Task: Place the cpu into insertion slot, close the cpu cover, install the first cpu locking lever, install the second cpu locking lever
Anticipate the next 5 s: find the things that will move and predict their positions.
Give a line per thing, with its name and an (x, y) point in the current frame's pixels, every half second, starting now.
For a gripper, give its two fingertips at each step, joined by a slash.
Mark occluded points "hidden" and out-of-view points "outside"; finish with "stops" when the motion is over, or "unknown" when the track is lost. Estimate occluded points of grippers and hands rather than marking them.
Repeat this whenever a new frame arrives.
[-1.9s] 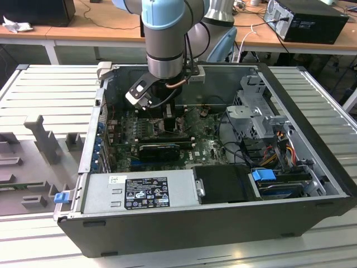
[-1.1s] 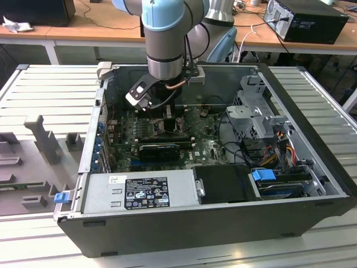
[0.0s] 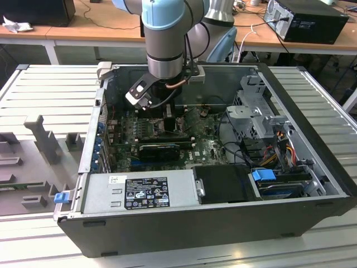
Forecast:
gripper: (169, 133)/(168, 121) (169, 131)/(168, 119) (169, 125)/(169, 123) (169, 123)/(169, 123) (169, 122)/(169, 121) (169, 121)/(169, 121) (172, 121)/(172, 121) (173, 120)/(173, 120) (173, 114)/(173, 114) (182, 113)/(182, 113) (186, 113)/(186, 113)

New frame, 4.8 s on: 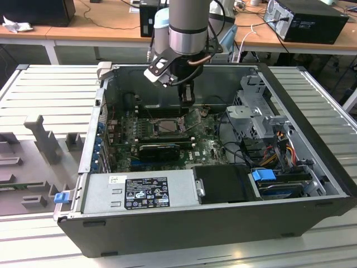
gripper: (184, 113)/(184, 113) (189, 113)/(189, 113) (194, 113)/(194, 113) (196, 113)/(196, 113) (201, 113)/(201, 113) (204, 113)/(204, 113) (207, 113)/(207, 113) (207, 115)/(207, 115) (203, 116)/(203, 116) (197, 116)/(197, 116) (196, 116)/(196, 116)

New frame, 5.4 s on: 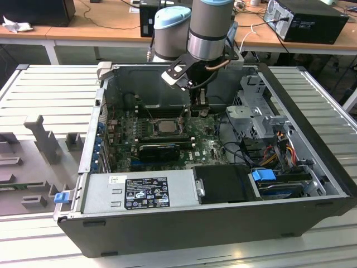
metal CPU cover frame: (184, 117) (179, 117) (173, 121) (168, 126) stops
gripper: (193, 116)/(193, 116) (186, 117)/(186, 116) (181, 117)/(181, 117) (179, 118)/(179, 118) (176, 119)/(176, 119) (174, 120)/(174, 120) (171, 120)/(171, 120) (170, 120)/(170, 120) (169, 120)/(169, 120) (169, 118)/(169, 118) (169, 117)/(169, 117)

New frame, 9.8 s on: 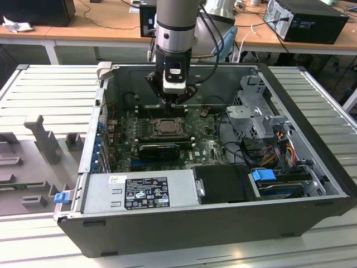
gripper: (169, 113)/(169, 113) (169, 113)/(169, 113) (169, 113)/(169, 113) (169, 113)/(169, 113) (169, 113)/(169, 113) (169, 113)/(169, 113) (167, 114)/(167, 114) (160, 114)/(160, 114) (151, 114)/(150, 114) (141, 114)/(141, 114) (138, 111)/(138, 111)

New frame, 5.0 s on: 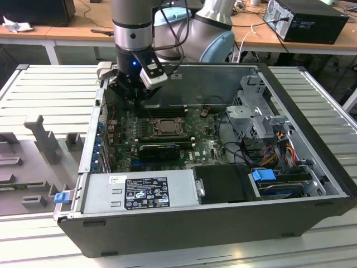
thin metal locking lever: (147, 110) (147, 110) (148, 110) (149, 109) (154, 109) (161, 112) (165, 114) stops
gripper: (138, 111)/(138, 111) (138, 109)/(138, 109) (139, 107)/(138, 107) (145, 107)/(144, 107) (153, 107)/(153, 107) (164, 108)/(163, 108) (167, 109)/(166, 109) (167, 110)/(167, 110) (167, 109)/(167, 109) (168, 110)/(167, 110) (169, 112)/(169, 112)

